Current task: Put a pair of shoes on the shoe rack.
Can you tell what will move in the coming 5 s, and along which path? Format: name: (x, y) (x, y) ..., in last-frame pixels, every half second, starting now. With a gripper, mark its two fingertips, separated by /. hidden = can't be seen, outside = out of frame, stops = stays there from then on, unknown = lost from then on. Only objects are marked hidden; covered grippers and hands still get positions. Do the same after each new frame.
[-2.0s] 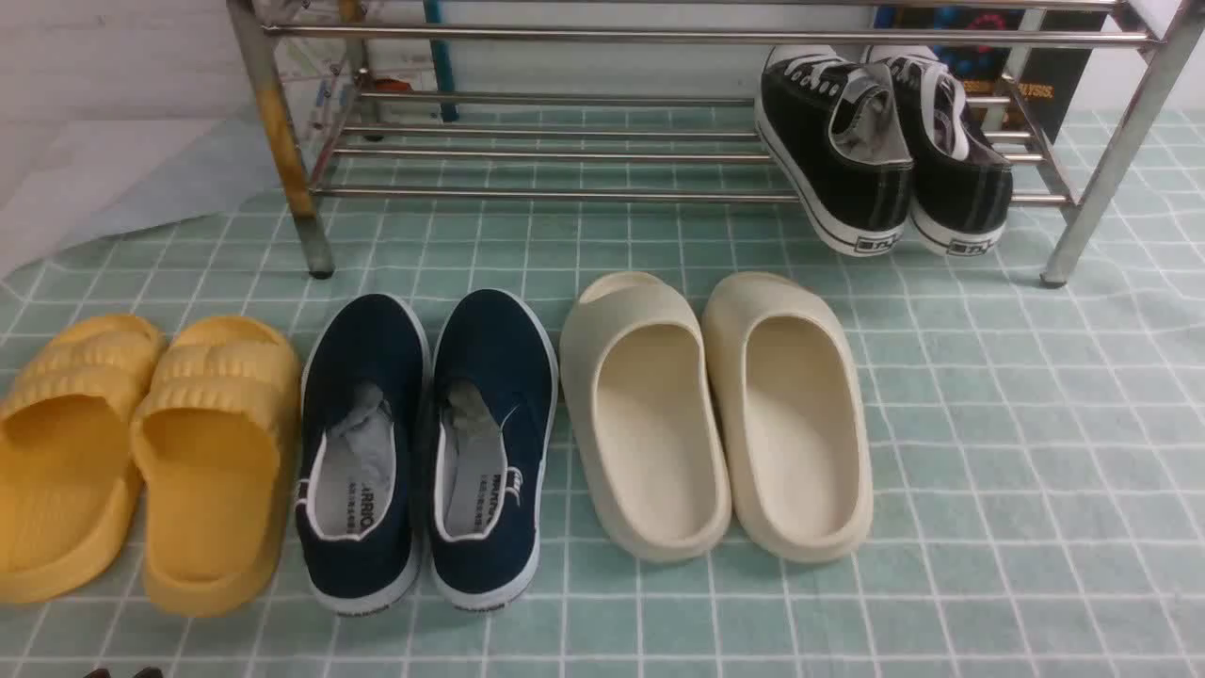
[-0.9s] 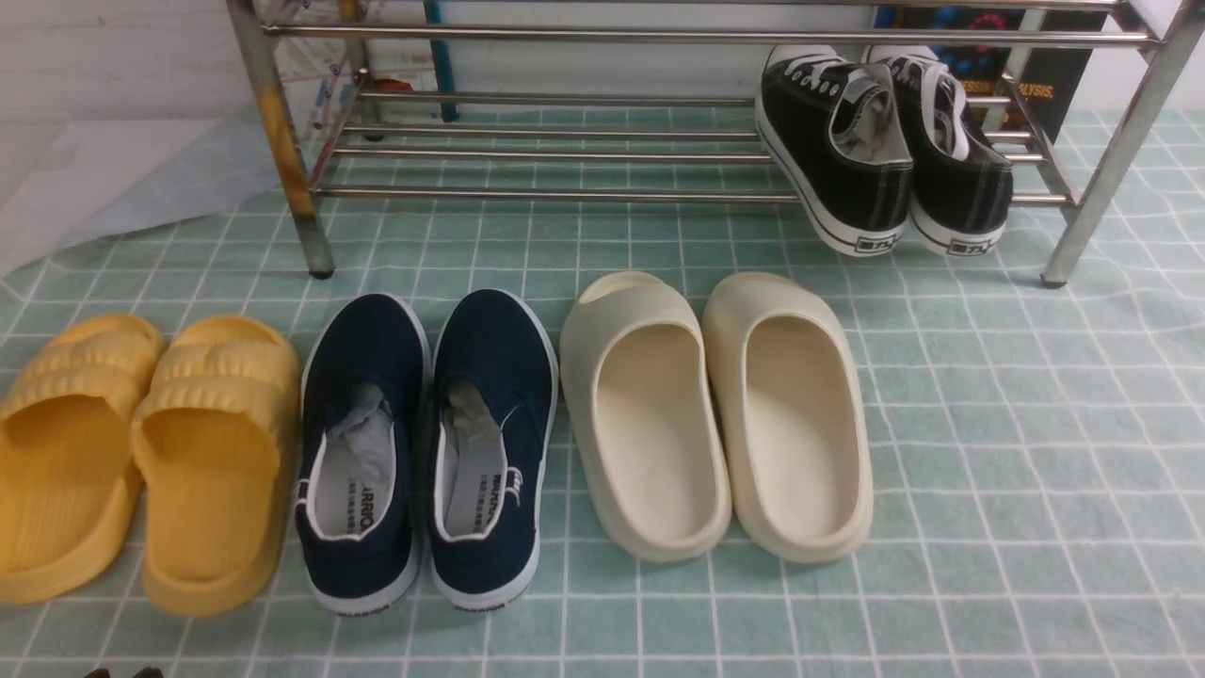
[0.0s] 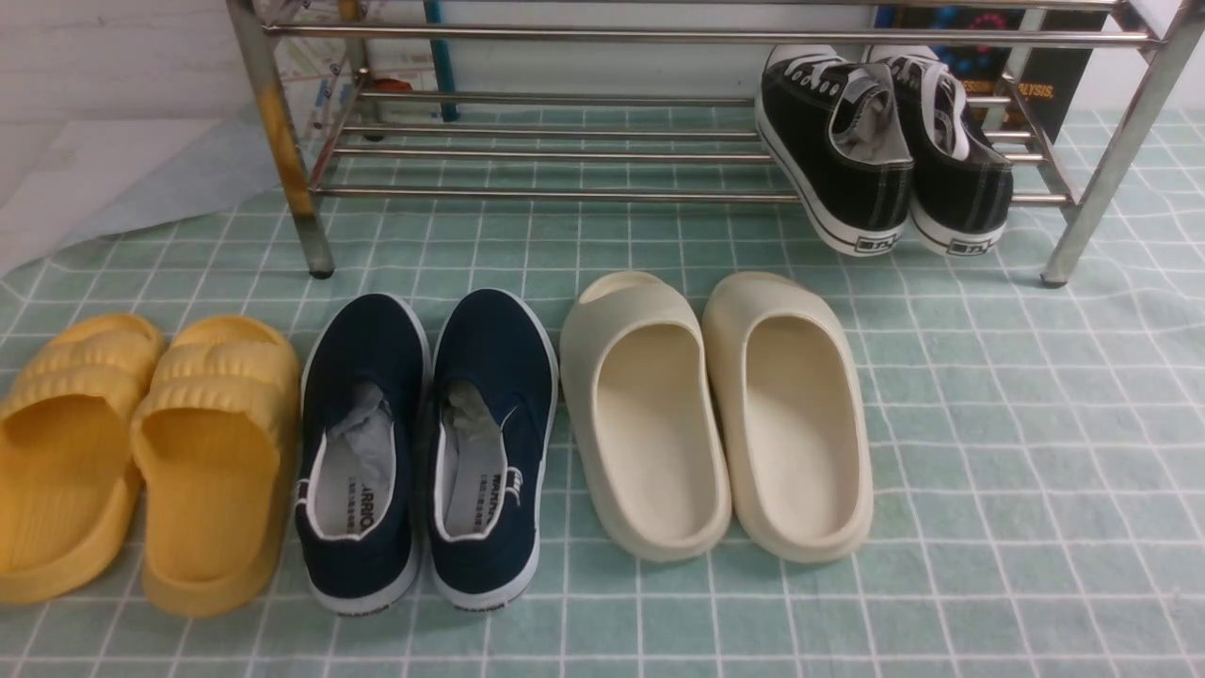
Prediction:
navy slip-on shoe: (363, 452) (363, 452) (363, 452) (365, 449) (367, 352) (424, 194) (458, 142) stops
navy slip-on shoe: (489, 448) (489, 448) (489, 448) (489, 448) (489, 448) (489, 448) (489, 448) (489, 448) (489, 448) (489, 448) (527, 315)
robot's left gripper: outside outside (294, 445)/(294, 445) (301, 529)/(364, 507) (307, 441)/(312, 439) (383, 223)/(387, 222) (430, 159)/(438, 157) (388, 141)/(444, 131) (393, 419)/(453, 414) (436, 468)/(469, 467) (452, 377)/(456, 377)

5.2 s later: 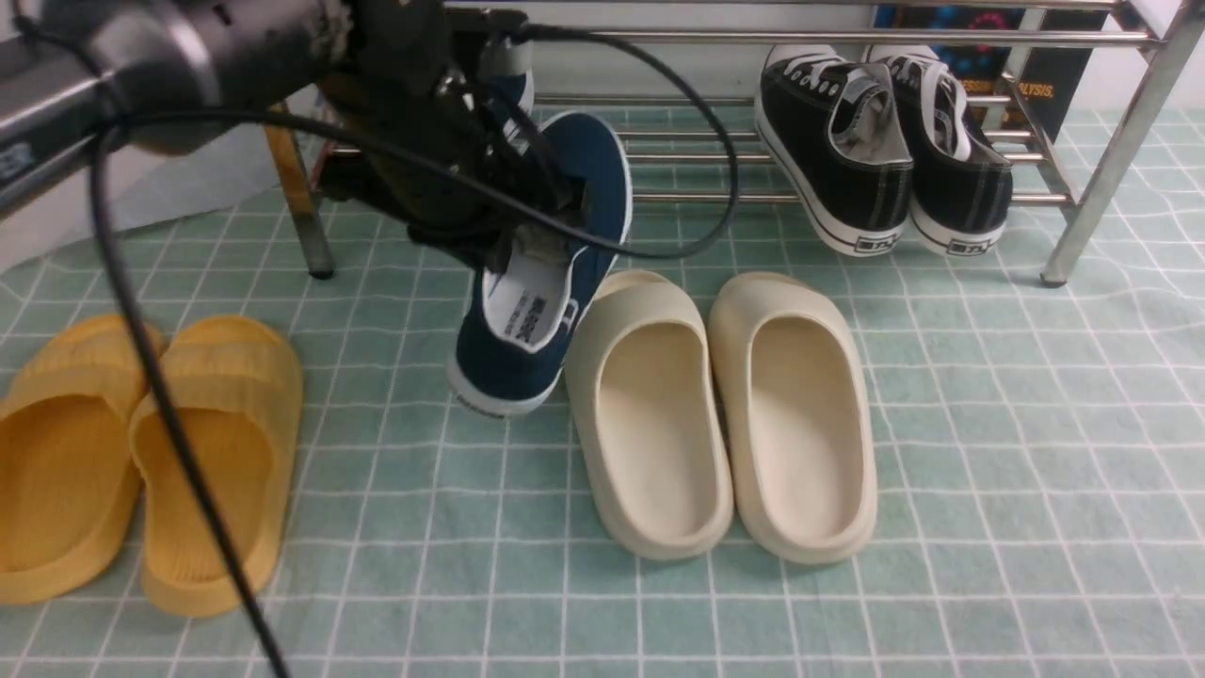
navy slip-on shoe: (542, 262) (540, 164) (554, 134) (555, 126) (557, 130) (568, 131) stops
robot's left gripper: (512, 259)/(516, 260) (538, 155)/(542, 155) (555, 123)/(558, 122) (549, 127)/(552, 126) (538, 133)/(570, 126) (565, 134)/(568, 133) (574, 130)/(576, 129) (552, 128)/(555, 127) (508, 103)/(566, 84) (489, 111)/(497, 110) (544, 224)/(544, 224)

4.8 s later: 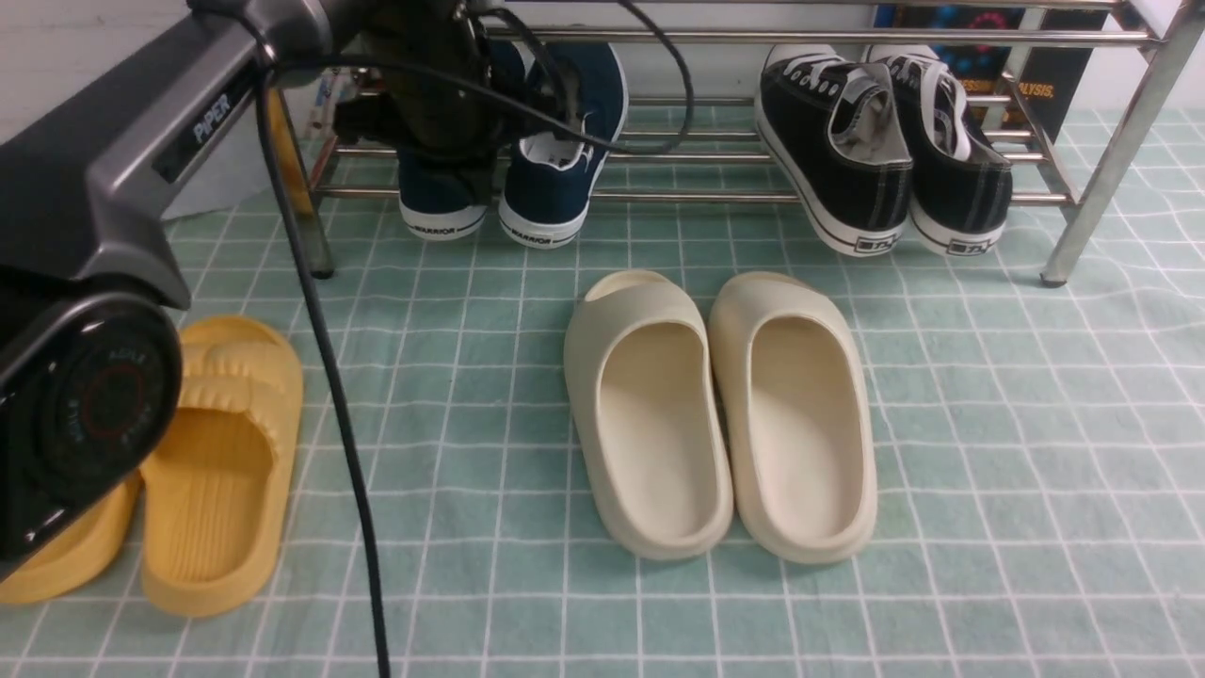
robot's left gripper: (505, 183)/(505, 183) (567, 218)/(567, 218) (572, 161)/(572, 161) (489, 135)/(489, 135) outside (95, 2)/(95, 2) outside (18, 477)/(18, 477) outside (12, 624)/(12, 624) outside

